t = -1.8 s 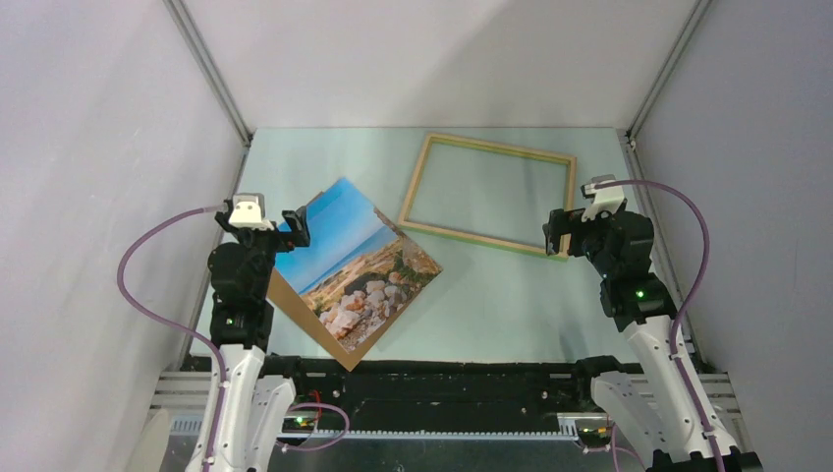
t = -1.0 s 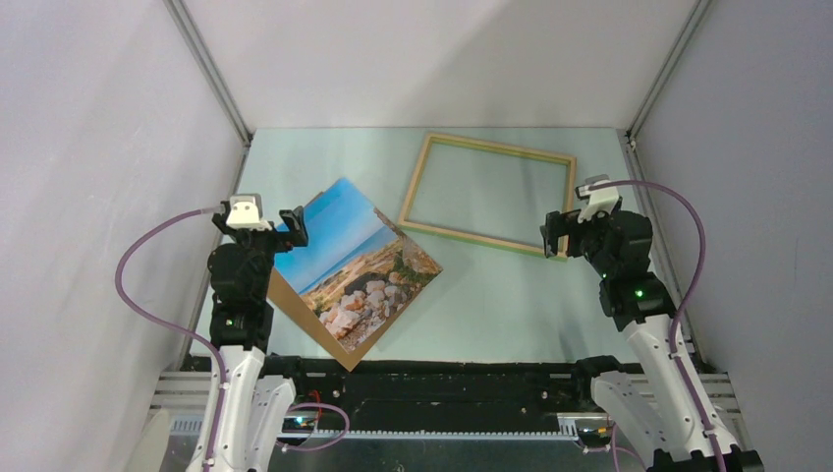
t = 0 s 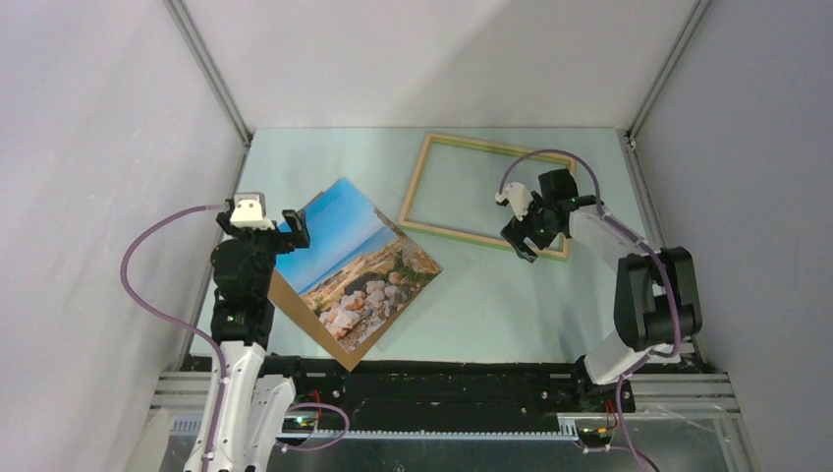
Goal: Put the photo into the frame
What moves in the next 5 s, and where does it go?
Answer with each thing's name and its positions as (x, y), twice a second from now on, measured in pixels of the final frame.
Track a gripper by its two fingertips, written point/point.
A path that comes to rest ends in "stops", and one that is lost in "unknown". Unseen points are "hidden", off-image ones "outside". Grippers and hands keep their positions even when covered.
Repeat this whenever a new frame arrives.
wooden picture frame: (492, 193) (518, 197) (544, 201) (569, 205) (561, 214) (551, 223) (538, 223) stops
robot's left gripper: (260, 211)/(301, 209) (261, 212)/(302, 210) (261, 212)/(302, 209) (260, 211)/(301, 209) (258, 207)/(299, 205) (255, 208)/(298, 208) (253, 212)/(296, 213) (264, 234)/(304, 236) (287, 254)/(321, 254) (300, 275)/(329, 263) (307, 280)/(333, 265)
robot's right gripper: (520, 254)/(538, 230) (521, 258)/(535, 239) (535, 249)/(538, 246) (554, 266)/(559, 264) (540, 278)/(546, 276) (511, 285)/(523, 280) (480, 272)/(496, 270) (461, 241)/(489, 232) (427, 219)/(451, 205) (416, 223)/(438, 211) (413, 226)/(433, 219)

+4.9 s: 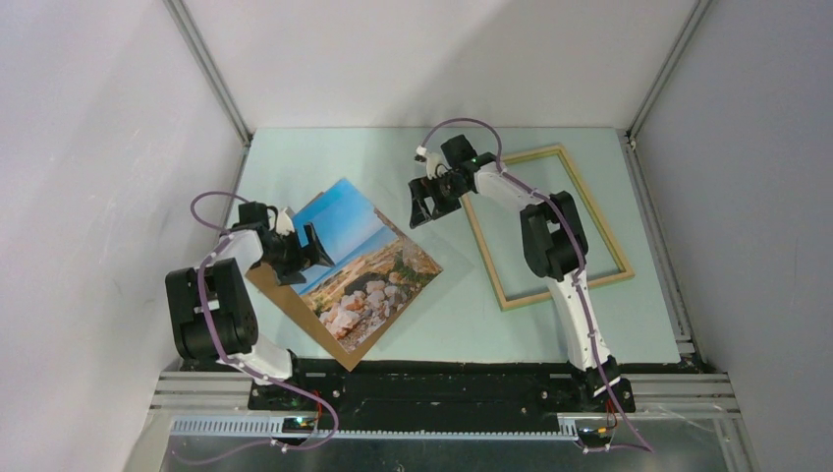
clear pane: (385, 267) (385, 267) (385, 267) (385, 267) (385, 267) (394, 250) (413, 228) (459, 214) (512, 219) (537, 229) (543, 235)
robot's left gripper: (307, 280)/(333, 265) (315, 276)/(338, 260) (318, 275)/(340, 258) (319, 274)/(341, 257) (323, 272)/(346, 258) (314, 251)/(340, 243) (315, 208)/(338, 204) (344, 195)/(367, 192) (393, 199)/(422, 196) (443, 216)/(473, 213) (461, 225)/(486, 223)
robot's right gripper: (413, 226)/(433, 218) (412, 224)/(430, 221) (410, 224)/(423, 226) (416, 230)/(421, 233) (413, 234)/(415, 235) (429, 212)/(429, 212) (450, 182)/(450, 182) (502, 159)/(502, 159) (570, 187)/(570, 187) (598, 217)/(598, 217) (606, 238)/(606, 238)

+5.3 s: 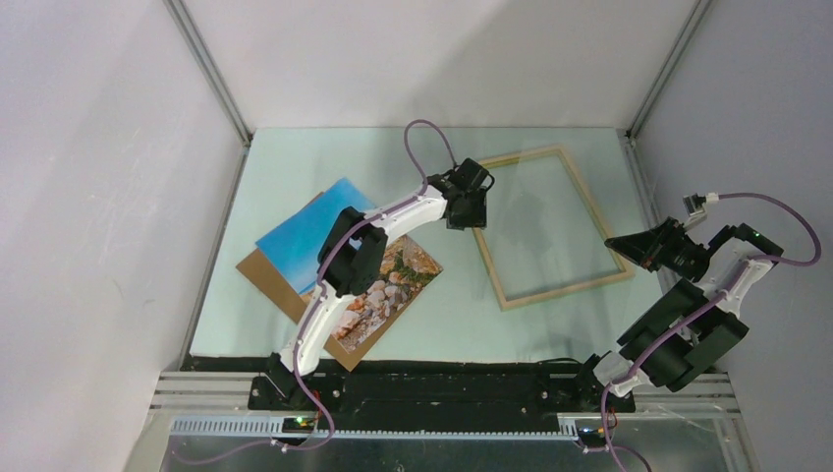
wooden picture frame: (538, 223) (538, 223) (522, 236) (505, 244) stops
clear pane: (545, 237) (545, 237) (534, 239) (521, 239) (514, 234) (509, 231) (502, 226) (493, 224) (492, 230) (498, 240) (503, 243)
robot's left gripper: (465, 228)/(483, 227) (471, 228)/(479, 228) (454, 232)/(460, 232) (439, 234)/(444, 235) (439, 235)/(445, 235) (428, 239)/(453, 242) (406, 216)/(438, 218) (397, 210)/(429, 212) (400, 211)/(432, 213) stops
robot's right gripper: (607, 240)/(607, 240) (606, 240)/(606, 240) (594, 240)/(594, 240) (581, 233)/(581, 233) (570, 224)/(570, 224) (565, 217)/(565, 217) (556, 209)/(556, 209) (542, 200)/(542, 200) (531, 208)/(531, 208) (534, 228)/(534, 228) (540, 231)/(540, 231)

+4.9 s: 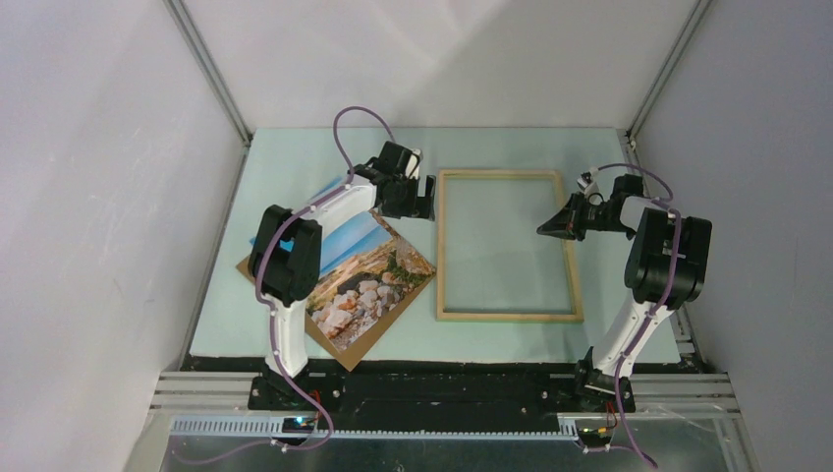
robot's left gripper: (402, 216)/(433, 218) (403, 217)/(434, 219) (405, 218)/(435, 220) (405, 218)/(436, 220) (406, 218)/(436, 220) (411, 225)/(442, 228) (416, 233)/(445, 234) (422, 234)/(449, 235) stops

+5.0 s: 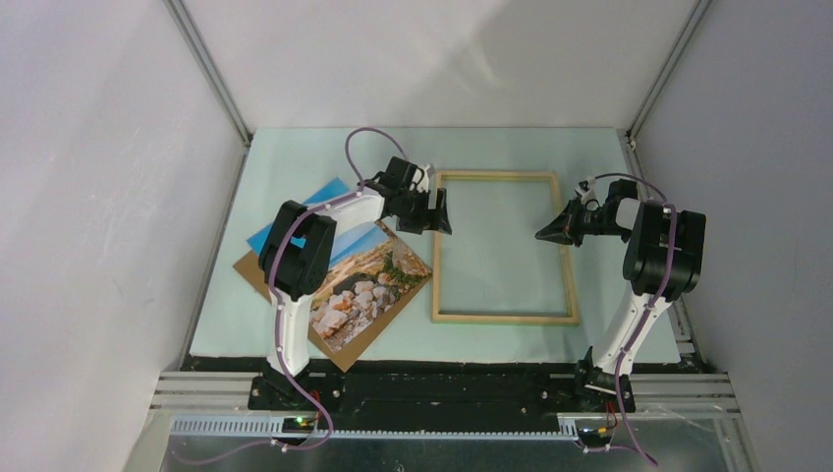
robot's left gripper: (423, 231)/(450, 231) (417, 222)/(443, 220) (415, 221)/(441, 218) (415, 221)/(441, 218) (424, 229)/(450, 225) (428, 234)/(452, 231) (428, 235)/(456, 235) (423, 237)/(453, 241) (424, 228)/(455, 235) (467, 206)/(499, 216) (482, 219)/(512, 234)

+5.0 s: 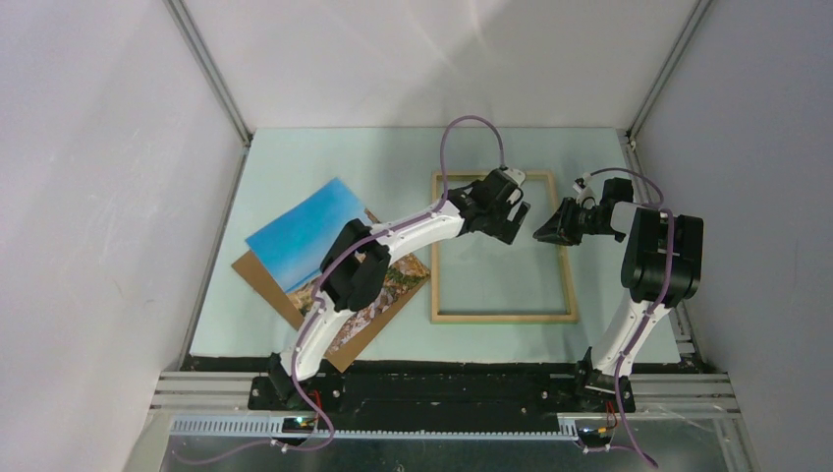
robot's left gripper: (482, 219)/(512, 234) (484, 224)/(513, 240) (483, 228)/(512, 244) (483, 228)/(511, 244) (483, 228)/(511, 244) (483, 228)/(511, 244) (475, 224)/(505, 241) (417, 215)/(448, 234) (340, 219)/(374, 232) (300, 243)/(336, 248) (267, 264)/(303, 262)
robot's right gripper: (534, 235)/(537, 237) (534, 235)/(538, 238) (534, 235)/(539, 239) (536, 232)/(546, 238) (544, 234)/(556, 240) (553, 232)/(567, 237) (559, 221)/(579, 225) (553, 234)/(571, 236) (560, 234)/(565, 235) (569, 232)/(572, 233) (557, 221)/(579, 225)

